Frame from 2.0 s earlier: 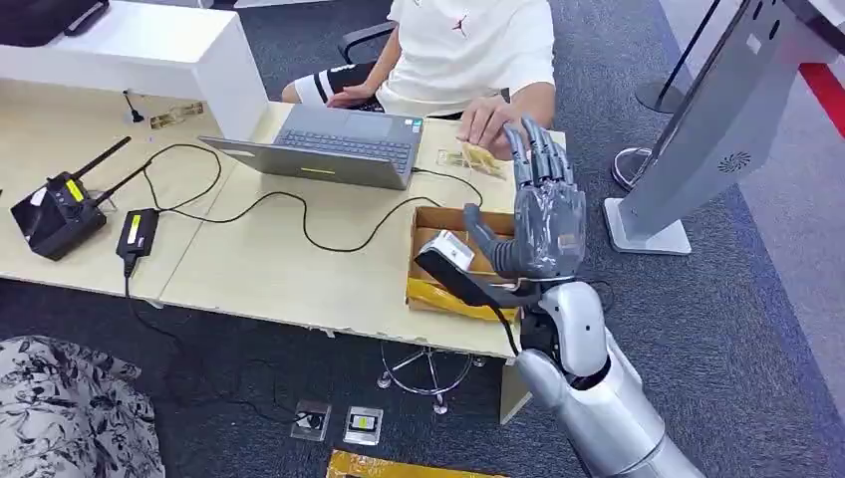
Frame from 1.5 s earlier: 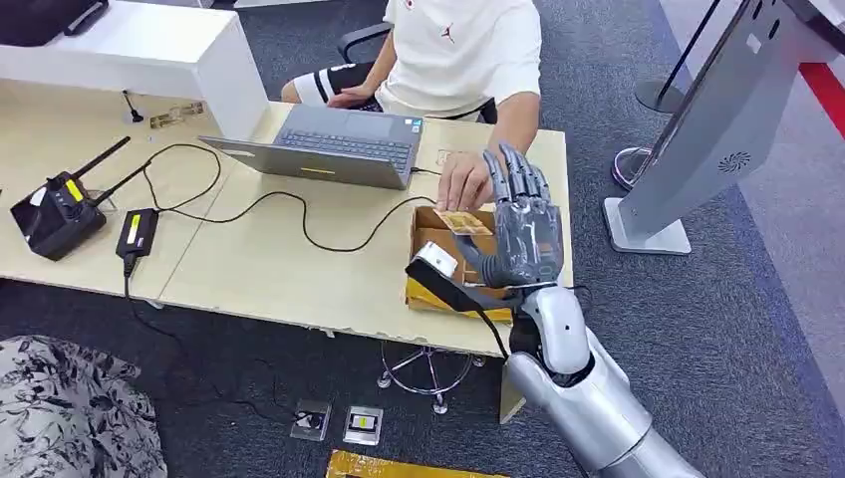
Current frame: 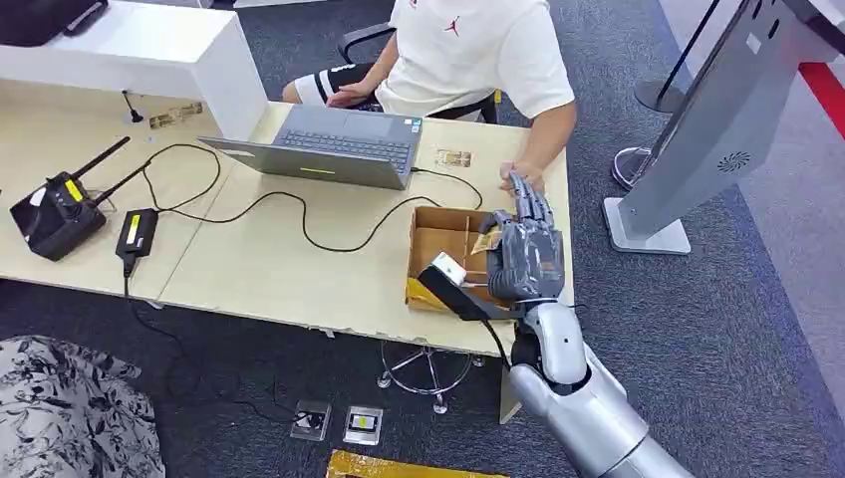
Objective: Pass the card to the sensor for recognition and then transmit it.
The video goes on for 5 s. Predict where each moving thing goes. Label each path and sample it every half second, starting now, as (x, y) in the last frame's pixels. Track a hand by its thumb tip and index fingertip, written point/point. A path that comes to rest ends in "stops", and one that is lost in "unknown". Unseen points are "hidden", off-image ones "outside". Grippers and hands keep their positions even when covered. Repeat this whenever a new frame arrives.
gold card: (490, 240) (540, 263) (557, 287) (548, 294) (546, 299) (544, 302) (538, 293) (526, 248) (519, 196) (475, 188) (462, 194)
gold card: (490, 284) (490, 284) (490, 284) (489, 284) (486, 283) (486, 283) (481, 281) (458, 276) stops
cardboard box with dividers: (463, 261) (463, 261) (463, 261) (463, 261) (461, 259) (461, 259) (458, 257) (442, 251) stops
robot hand: (491, 238)/(486, 223) (533, 267)/(533, 252) (552, 292)/(545, 278) (541, 299)/(535, 287) (541, 305)/(536, 292) (541, 308)/(535, 294) (535, 300)/(529, 285) (526, 257)/(519, 235) (521, 208)/(511, 181) (478, 196)/(468, 171) (451, 205)/(457, 162)
human hand on the right: (503, 186)/(504, 172) (500, 191)/(505, 181) (498, 193)/(503, 184) (496, 194)/(500, 186) (495, 195)/(499, 188) (494, 195)/(498, 188) (494, 195)/(498, 188) (494, 195)/(498, 188) (489, 155)/(504, 162) (464, 147)/(472, 175) (463, 174)/(463, 200)

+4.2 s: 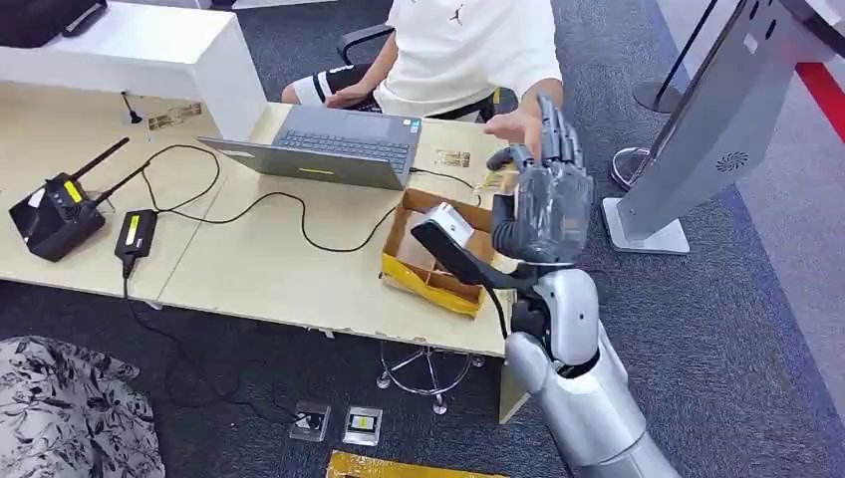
gold card: (500, 180) (458, 193) (464, 194) (471, 199) (480, 189) (481, 170) (474, 178) (466, 186) stops
gold card: (458, 276) (458, 276) (458, 276) (458, 276) hidden hidden hidden (474, 287) stops
robot hand: (503, 191)/(490, 164) (462, 199)/(454, 176) (444, 208)/(458, 153) (420, 248)/(441, 173) (410, 302)/(415, 228) (429, 308)/(426, 238) (442, 310)/(438, 243) (456, 312)/(450, 248) (462, 305)/(455, 247) (470, 299)/(466, 260) (472, 298)/(469, 264)
human hand on the right: (485, 128)/(507, 147) (450, 160)/(449, 194) (471, 183)/(472, 203) (487, 198)/(487, 210) (491, 182)/(487, 199) (488, 160)/(482, 180) (482, 168)/(479, 184) (477, 176)/(475, 188) stops

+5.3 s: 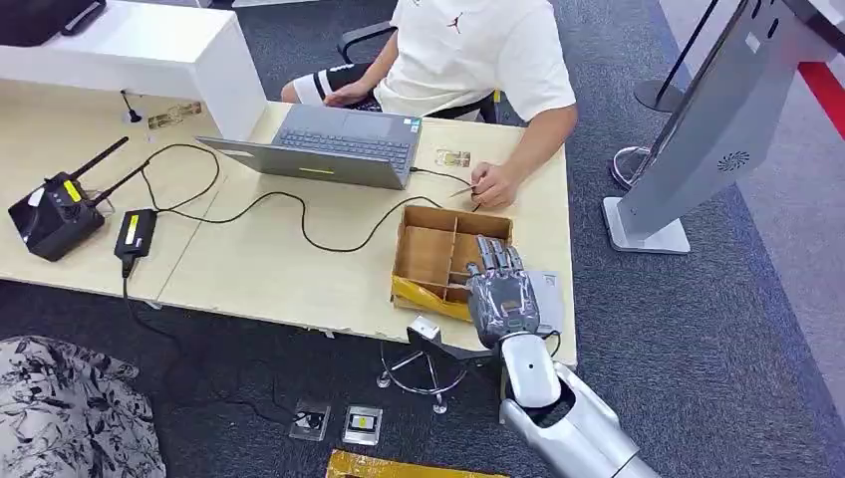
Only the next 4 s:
gold card: (474, 287) (474, 287) (477, 288) (479, 289) (484, 276) (491, 257) (500, 207) (529, 176) (566, 168)
robot hand: (473, 298)/(470, 265) (474, 298)/(471, 271) (476, 298)/(473, 277) (478, 297)/(474, 282) (485, 283)/(482, 267) (497, 262)/(493, 243) (511, 210)/(511, 190) (540, 180)/(543, 159) (574, 174)/(581, 152)
human hand on the right: (474, 178)/(473, 191) (474, 178)/(473, 192) (476, 181)/(477, 196) (477, 184)/(481, 199) (478, 184)/(482, 197) (479, 184)/(483, 194) (477, 148)/(479, 178) (506, 152)/(503, 180) (556, 172)/(548, 185)

